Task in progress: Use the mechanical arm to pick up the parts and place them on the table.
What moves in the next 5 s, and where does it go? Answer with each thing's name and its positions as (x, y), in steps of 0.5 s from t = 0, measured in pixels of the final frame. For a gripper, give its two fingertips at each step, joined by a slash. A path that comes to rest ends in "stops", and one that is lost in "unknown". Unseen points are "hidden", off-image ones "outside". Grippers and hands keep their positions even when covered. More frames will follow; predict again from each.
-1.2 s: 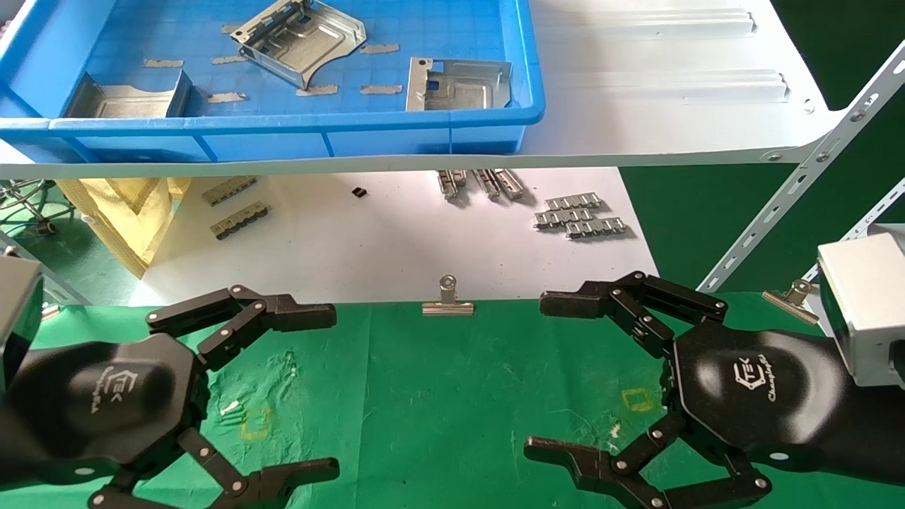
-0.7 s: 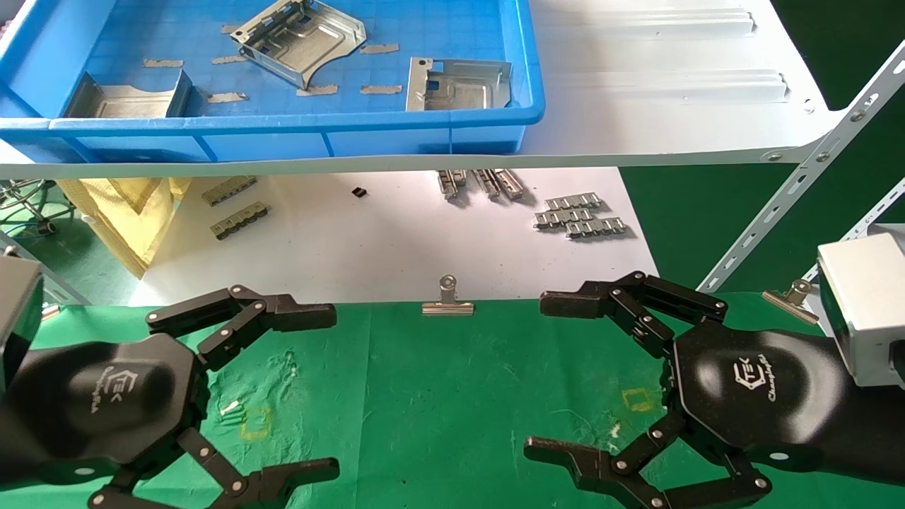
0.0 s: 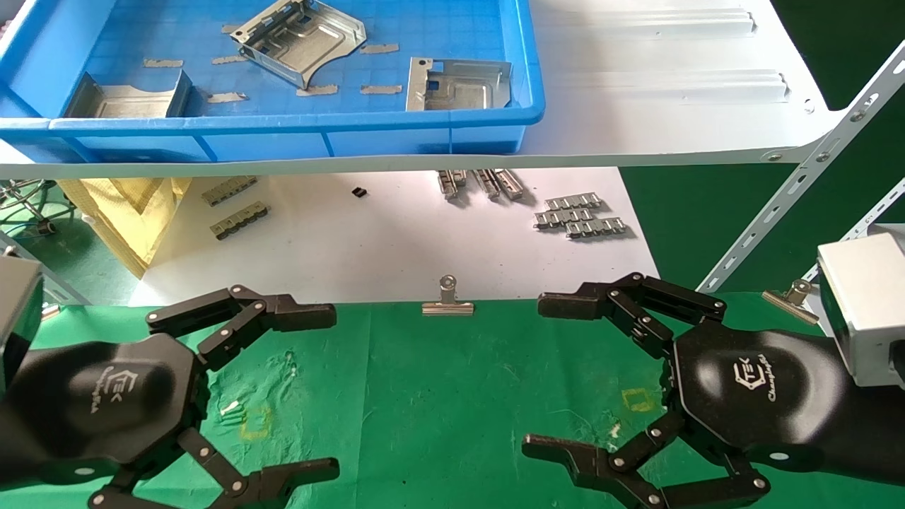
stamped metal bracket: (298, 40) (298, 40) (298, 40) (298, 40) (298, 40) (298, 40) (298, 40) (302, 36) (314, 30) (319, 65) (290, 217)
left gripper: (335, 315)/(338, 468) (335, 315)/(338, 468) (335, 315)/(338, 468) (321, 253)/(331, 392) (274, 46)/(300, 89) (252, 0)/(287, 26) (255, 11)/(297, 45) (265, 10)/(288, 28) (278, 4)/(286, 9) (285, 25)/(293, 33) (272, 159)/(275, 179)
right gripper: (537, 305)/(523, 445) (525, 318)/(511, 423) (511, 344)/(505, 387) (509, 358)/(508, 370) (509, 358)/(508, 370) (509, 358)/(508, 370) (509, 358)/(508, 370) (511, 346)/(505, 385) (520, 327)/(507, 410) (533, 309)/(518, 438) (539, 305)/(524, 447)

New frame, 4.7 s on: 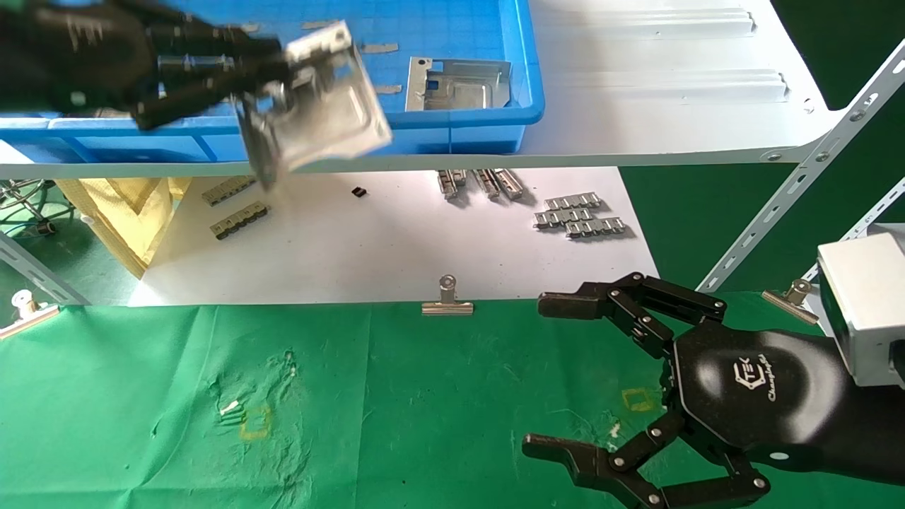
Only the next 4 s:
stamped metal bracket: (311, 105) (276, 291) (250, 380) (246, 398) (243, 409) stops
left gripper: (281, 49)/(290, 66) (266, 232)/(266, 255) (257, 331)/(253, 349) (256, 341)/(252, 364) (257, 336)/(258, 367) (259, 306)/(272, 352) (262, 276)/(287, 336) (287, 266)/(308, 341) (304, 266)/(322, 359)

